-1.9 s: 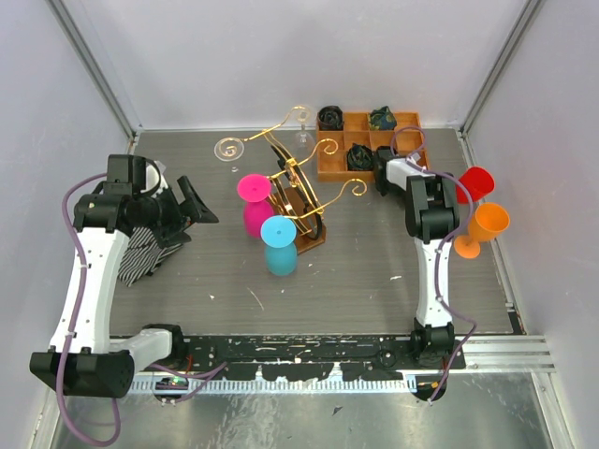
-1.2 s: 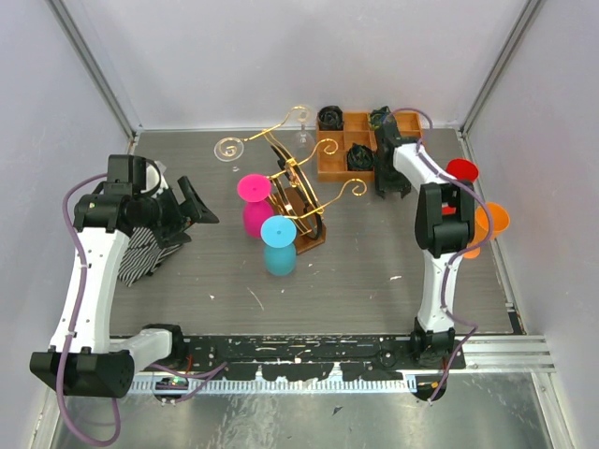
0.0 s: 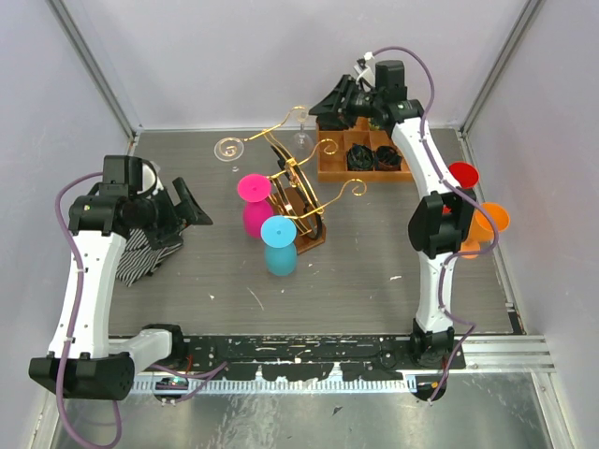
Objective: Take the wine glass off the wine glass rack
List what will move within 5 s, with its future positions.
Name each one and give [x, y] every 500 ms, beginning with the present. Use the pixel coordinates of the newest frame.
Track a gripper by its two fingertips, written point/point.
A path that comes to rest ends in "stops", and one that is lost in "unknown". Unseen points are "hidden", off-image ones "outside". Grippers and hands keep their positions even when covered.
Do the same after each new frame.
clear wine glass: [302, 133] [303, 132] [303, 128] [303, 117] [323, 107] [334, 112] [293, 116] [244, 129] [236, 128] [223, 135] [216, 140]
robot's left gripper: [183, 240]/[210, 221] [181, 240]/[208, 222] [179, 239]/[207, 221] [178, 240]/[206, 222] [177, 240]/[205, 221] [179, 219]/[205, 200] [167, 131]/[197, 120] [170, 105]/[192, 97] [198, 105]/[203, 102] [206, 111]/[213, 112] [211, 122]/[221, 120]
robot's right gripper: [311, 113]/[317, 120] [307, 116]/[307, 117] [305, 110]/[306, 110] [298, 103]/[298, 103] [304, 116]/[304, 117] [340, 103]/[340, 103] [272, 160]/[272, 160] [244, 177]/[244, 177] [234, 178]/[234, 177] [225, 183]/[225, 182] [219, 188]/[219, 187]

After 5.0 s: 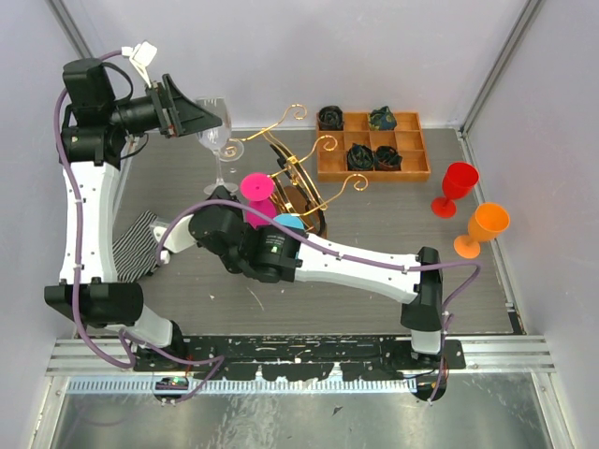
clear wine glass: [216, 140] [213, 143] [207, 139] [178, 127] [163, 151] [167, 154] [170, 155] stops
robot's left gripper: [211, 122]/[221, 120] [211, 122]/[220, 121] [203, 119]/[216, 117] [166, 114]/[186, 107] [146, 134]/[168, 124] [149, 126]/[171, 118] [156, 136]/[176, 126] [154, 148]/[176, 133] [150, 149]/[174, 132] [131, 150]/[157, 126] [129, 182]/[156, 157]
robot's right gripper: [219, 188]/[219, 188] [216, 191]/[216, 190] [216, 196]/[214, 173] [227, 182]/[243, 146] [303, 127]/[342, 103] [321, 125]/[357, 111] [320, 128]/[354, 117] [320, 127]/[354, 116] [320, 127]/[353, 117] [290, 128]/[306, 125] [241, 155]/[254, 156]

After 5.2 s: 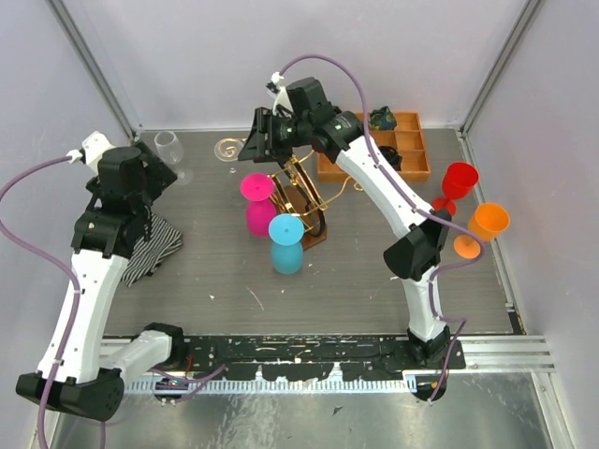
clear champagne flute: [231, 155] [231, 155] [230, 153] [227, 148] [223, 137] [238, 132] [246, 139] [248, 152] [246, 159] [237, 158] [221, 170]
blue wine glass: [287, 243] [287, 243] [287, 243] [283, 242] [281, 242] [277, 239] stops
robot's left gripper: [134, 189]/[163, 165] [143, 195]/[171, 172] [143, 196]/[171, 174] [144, 196]/[173, 174] [141, 197]/[171, 175] [141, 197]/[171, 175] [143, 198]/[172, 177] [151, 147]/[184, 130] [189, 136]/[219, 127] [199, 140]/[226, 132] [210, 132]/[231, 127]
robot's right gripper: [240, 158]/[254, 160] [235, 153]/[247, 156] [235, 153]/[236, 154] [234, 151]/[235, 151] [226, 139]/[226, 139] [251, 140]/[252, 141] [255, 135]/[256, 135] [251, 202]/[251, 201] [264, 214]/[264, 213] [258, 204]/[258, 203] [239, 217]/[239, 216]

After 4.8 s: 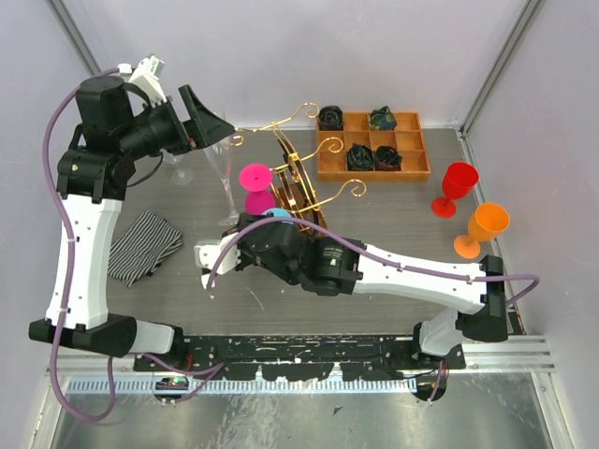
clear champagne flute: [222, 169] [221, 170] [206, 175] [192, 179] [183, 180] stops
robot's left gripper: [207, 135]/[232, 127] [214, 133]/[229, 128] [181, 143]/[202, 141] [169, 159]/[189, 156] [168, 156]/[186, 151] [161, 155]/[183, 147] [150, 159]/[180, 145] [122, 162]/[153, 142] [113, 186]/[147, 164] [129, 203]/[162, 184] [134, 204]/[168, 186]
robot's right gripper: [241, 215]/[241, 214] [240, 217]/[240, 217] [244, 221]/[255, 181] [269, 186]/[297, 150] [285, 170]/[315, 138] [289, 170]/[318, 138] [286, 174]/[314, 144] [257, 170]/[280, 156] [266, 200]/[288, 202] [259, 182]/[273, 188] [261, 183]/[261, 183]

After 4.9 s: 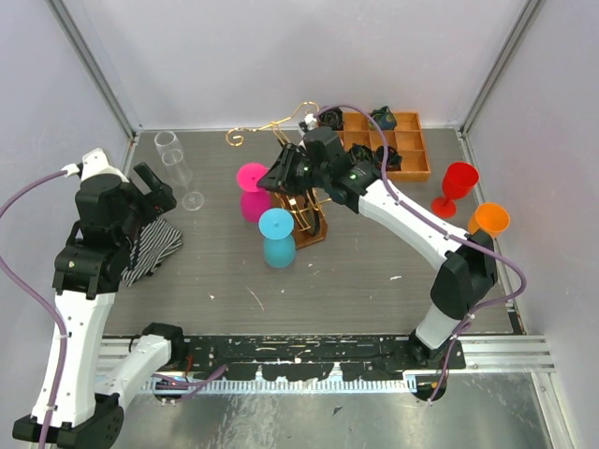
pink wine glass: [254, 193] [263, 181] [271, 173] [267, 167] [258, 159] [260, 159] [255, 155] [268, 155] [266, 166] [253, 160] [252, 166]
blue wine glass: [278, 238] [278, 232] [279, 228] [270, 222] [249, 214] stops
robot's left gripper: [134, 204]/[167, 186] [137, 203]/[170, 185] [139, 203]/[171, 186] [141, 207]/[173, 189] [140, 208]/[173, 190] [142, 210]/[174, 192] [142, 211]/[174, 193] [141, 211]/[174, 194] [144, 211]/[176, 194] [146, 197]/[179, 180] [147, 168]/[183, 155]
robot's right gripper: [260, 184]/[266, 186] [265, 178]/[265, 178] [273, 161]/[273, 161] [265, 156]/[265, 156] [259, 149]/[259, 149] [257, 148]/[257, 148] [252, 144]/[252, 144] [266, 145]/[266, 145] [266, 162]/[266, 162] [253, 154]/[253, 154] [239, 220]/[239, 220]

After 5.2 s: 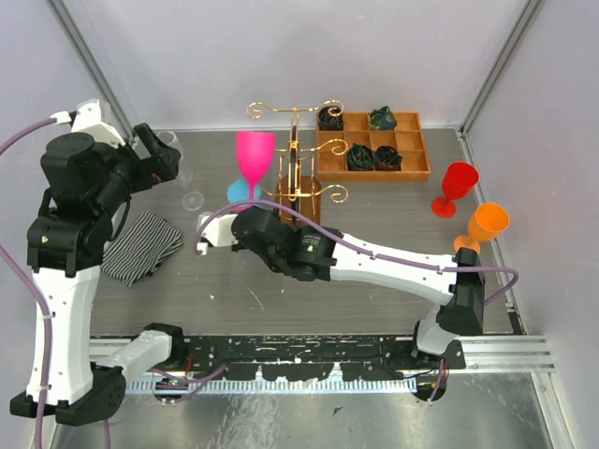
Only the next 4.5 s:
pink wine glass: [252, 168] [234, 163] [224, 169] [207, 185] [201, 188] [192, 194] [182, 214] [186, 214] [189, 214] [192, 215]
robot's left gripper: [141, 161]/[178, 151] [157, 157]/[193, 154] [175, 152]/[207, 156] [191, 156]/[219, 161] [193, 157]/[219, 162] [185, 162]/[209, 165] [165, 190]/[191, 186] [159, 195]/[183, 187] [158, 194]/[182, 183] [164, 200]/[191, 190]
robot's right gripper: [255, 209]/[255, 209] [242, 207]/[242, 207] [233, 215]/[233, 215] [219, 229]/[219, 229] [214, 234]/[214, 234] [217, 244]/[214, 219] [239, 224]/[256, 192] [278, 200]/[308, 172] [299, 189]/[332, 163] [305, 189]/[337, 162]

